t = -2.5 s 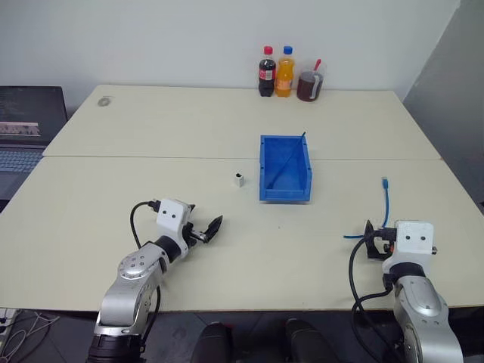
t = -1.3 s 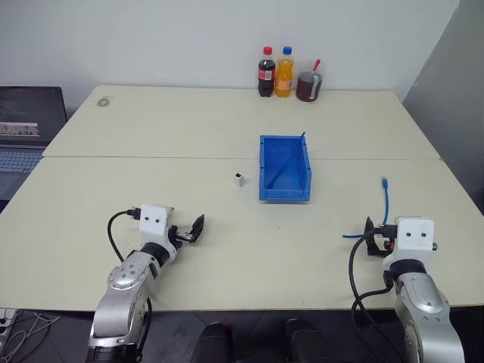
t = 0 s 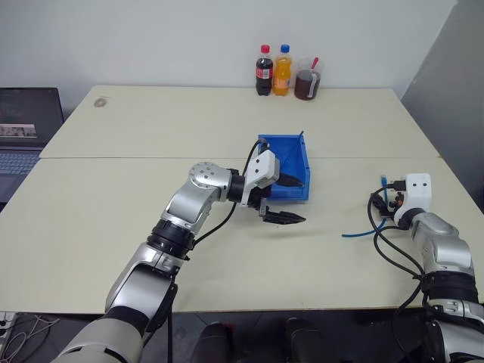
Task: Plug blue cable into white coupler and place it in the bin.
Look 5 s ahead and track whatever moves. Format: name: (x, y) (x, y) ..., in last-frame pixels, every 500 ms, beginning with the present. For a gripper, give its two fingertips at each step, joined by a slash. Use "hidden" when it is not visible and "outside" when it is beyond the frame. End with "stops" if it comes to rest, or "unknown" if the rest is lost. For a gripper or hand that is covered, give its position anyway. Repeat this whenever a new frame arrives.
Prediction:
blue network cable: (383, 221) (384, 219) (386, 231) (318, 252) (303, 248) (299, 250) (298, 249) (304, 240) (316, 221) (335, 212) (350, 203)
left gripper: (304, 185)/(306, 219) (306, 175)/(309, 209) (288, 169)/(292, 207) (213, 247)/(228, 283) (217, 245)/(230, 279) (226, 230)/(231, 264) (237, 228)/(235, 256) (244, 224)/(242, 240) (250, 222)/(253, 228) (260, 225)/(262, 231) (268, 228)/(270, 233)
right gripper: (372, 194)/(395, 189) (376, 188)/(380, 187) (358, 199)/(361, 196) (268, 230)/(269, 225) (266, 237)/(270, 223) (274, 242)/(283, 217) (284, 241)/(299, 213) (286, 238)/(304, 212) (278, 228)/(297, 204) (273, 230)/(286, 212) (269, 231)/(275, 219)

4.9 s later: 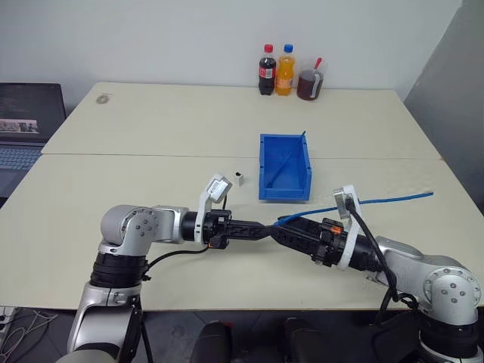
blue network cable: (350, 205) (356, 193) (357, 197) (358, 197) (360, 197) (363, 194) (364, 194) (364, 193) (359, 187) (337, 182) (328, 192)
white coupler: (239, 180) (239, 180) (239, 180) (239, 180) (239, 180) (239, 180) (240, 180) (240, 179) (232, 220) (265, 242) (266, 241)
left gripper: (268, 228)/(270, 233) (271, 229)/(274, 233) (266, 225)/(268, 234) (254, 209)/(262, 220) (242, 189)/(255, 203) (234, 173)/(253, 189) (238, 175)/(251, 186) (243, 177)/(249, 183) (238, 219)/(240, 229) (272, 240)/(272, 252) (272, 240)/(274, 252)
right gripper: (269, 231)/(278, 219) (273, 225)/(276, 220) (273, 226)/(275, 222) (274, 225)/(276, 221) (276, 222)/(279, 218) (278, 219)/(281, 216) (280, 218)/(282, 214) (281, 217)/(283, 213) (281, 218)/(284, 214) (270, 224)/(272, 217) (271, 234)/(272, 226)

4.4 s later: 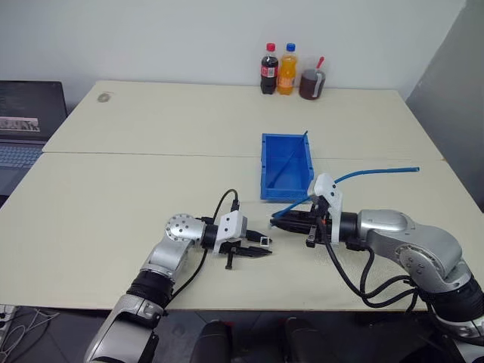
blue network cable: (339, 180) (330, 190) (324, 194) (321, 195) (312, 194) (304, 194) (302, 196) (297, 195) (295, 199) (294, 202) (295, 203)
right gripper: (270, 222)/(272, 215) (271, 232)/(272, 224) (270, 238)/(270, 229) (268, 239)/(268, 231) (265, 239)/(266, 231) (265, 239)/(265, 231) (265, 240)/(266, 233) (264, 240)/(264, 232) (262, 241)/(263, 234) stops

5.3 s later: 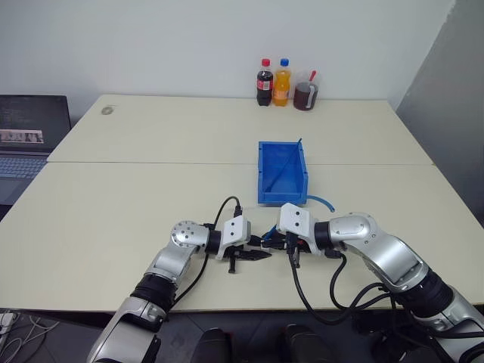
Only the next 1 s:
blue network cable: (295, 203) (295, 201) (330, 167)
white coupler: (265, 246) (265, 247) (281, 220)
left gripper: (270, 244)/(272, 255) (270, 240)/(272, 258) (251, 197)/(259, 230)
right gripper: (261, 244)/(262, 237) (261, 242)/(262, 234) (283, 211)/(285, 206)

